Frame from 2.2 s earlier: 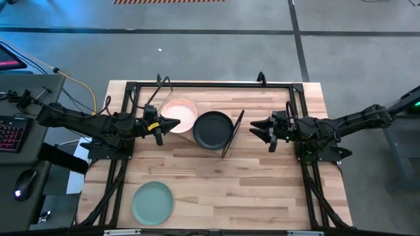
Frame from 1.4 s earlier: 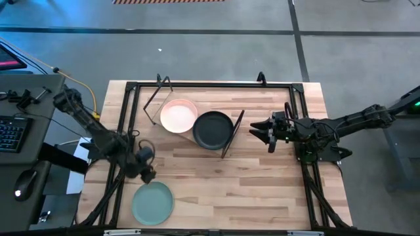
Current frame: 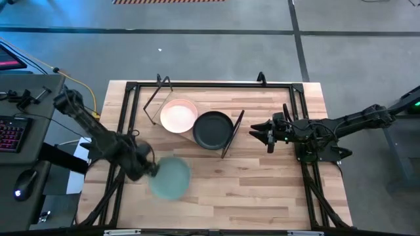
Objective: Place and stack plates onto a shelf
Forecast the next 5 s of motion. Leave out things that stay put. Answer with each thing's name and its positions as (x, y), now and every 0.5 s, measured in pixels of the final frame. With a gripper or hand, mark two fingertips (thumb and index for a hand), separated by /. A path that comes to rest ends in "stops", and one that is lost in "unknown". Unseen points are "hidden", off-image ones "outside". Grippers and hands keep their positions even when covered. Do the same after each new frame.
teal plate: (169, 178) (177, 116) (181, 111) (179, 113) stops
robot's left gripper: (153, 171)/(153, 171) (161, 122)/(161, 122) (168, 122)/(168, 122) (162, 122)/(162, 122) (161, 121)/(162, 120) (159, 119)/(163, 117) (168, 115)/(171, 116) (160, 129)/(160, 129) (159, 125)/(159, 125) (162, 125)/(162, 125) (163, 126)/(163, 126)

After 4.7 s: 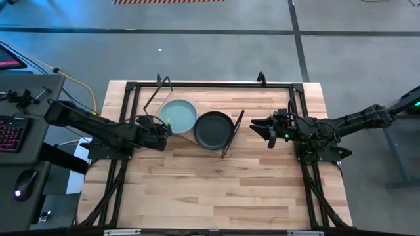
robot's left gripper: (162, 125)/(162, 125) (164, 121)/(164, 121) (168, 106)/(168, 106) (172, 109)/(172, 109) (166, 113)/(166, 113) (162, 114)/(162, 114) (166, 119)/(166, 119) (166, 119)/(166, 119) (166, 119)/(166, 119) (165, 123)/(165, 123) (165, 124)/(165, 124)
robot's right gripper: (251, 125)/(251, 122) (251, 124)/(252, 121) (253, 119)/(253, 115) (253, 121)/(253, 117) (253, 121)/(253, 117) (252, 122)/(252, 117) (258, 129)/(258, 126) (269, 128)/(269, 128) (266, 134)/(266, 134) stops

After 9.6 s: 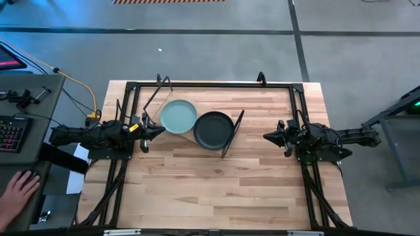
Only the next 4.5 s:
human hand: (7, 189)/(20, 172) (4, 190)/(15, 175) (1, 191)/(11, 178) stops

